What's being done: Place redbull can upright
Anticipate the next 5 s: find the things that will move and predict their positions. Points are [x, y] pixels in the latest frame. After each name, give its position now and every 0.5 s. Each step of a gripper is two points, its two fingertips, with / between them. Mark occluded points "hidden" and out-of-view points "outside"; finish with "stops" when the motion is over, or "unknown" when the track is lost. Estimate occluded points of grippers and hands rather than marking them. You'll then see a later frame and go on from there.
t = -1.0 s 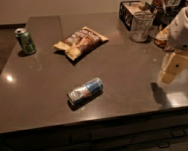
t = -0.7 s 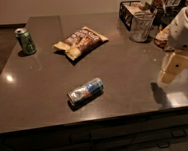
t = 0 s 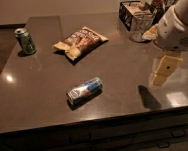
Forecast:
blue and silver Red Bull can: [85, 91] [85, 92] [85, 92] [85, 92] [85, 92] [86, 92] [86, 93] [88, 89] [88, 79] [88, 69] [87, 63]
white robot gripper with yellow fingers: [153, 87]/[144, 36] [136, 94]/[119, 42] [116, 101]/[96, 50] [99, 109]/[77, 61] [94, 116]/[72, 71] [90, 116]/[73, 80] [85, 107]/[78, 90] [83, 99]/[79, 84] [82, 86]/[79, 72] [81, 74]/[81, 61] [79, 65]/[82, 54]

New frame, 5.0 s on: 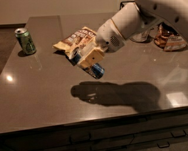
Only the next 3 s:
blue and silver Red Bull can: [87, 63] [88, 62] [89, 62] [91, 62] [93, 63] [93, 65] [92, 67]
white robot gripper with yellow fingers: [79, 65]/[82, 54] [82, 62]/[85, 52] [84, 61]/[88, 52] [87, 61]/[91, 52] [88, 62]/[93, 54] [88, 65]/[93, 56] [86, 68]/[92, 58]

